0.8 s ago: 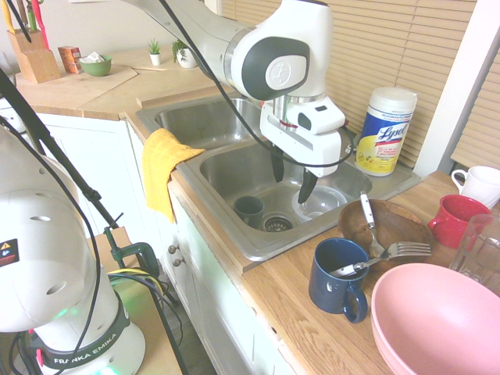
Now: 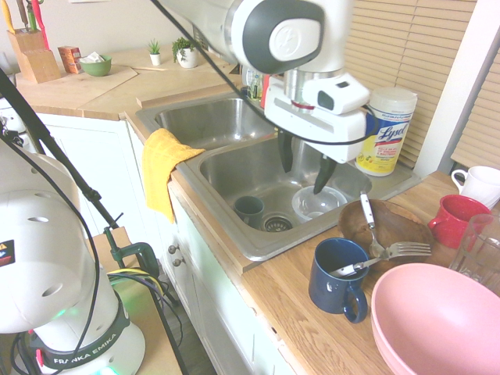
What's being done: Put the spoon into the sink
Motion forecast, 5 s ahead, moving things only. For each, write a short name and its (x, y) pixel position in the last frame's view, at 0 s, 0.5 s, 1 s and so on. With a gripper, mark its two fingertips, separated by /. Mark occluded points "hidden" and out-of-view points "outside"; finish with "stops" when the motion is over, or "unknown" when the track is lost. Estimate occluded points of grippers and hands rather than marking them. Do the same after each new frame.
white-handled metal spoon: (372, 226) (372, 226) (372, 226) (372, 226) (372, 226) (373, 226) (375, 226) (379, 226) (385, 220) (385, 201) (355, 173)
gripper: (316, 187)/(287, 168) (355, 201)/(315, 187) (387, 210)/(344, 201) (393, 218)/(351, 214) (393, 213)/(353, 210) (396, 218)/(357, 216) (387, 212)/(355, 211) (374, 213)/(363, 212) (373, 209)/(373, 209) (375, 188)/(375, 188) (354, 156)/(354, 156)

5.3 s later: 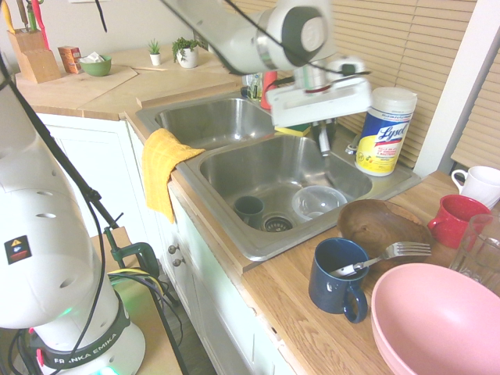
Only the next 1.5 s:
white-handled metal spoon: (327, 159) (283, 172) (299, 192) (310, 203)
gripper: (324, 151)/(324, 151) (279, 167)/(279, 167) (291, 181)/(291, 181) (304, 197)/(304, 197)

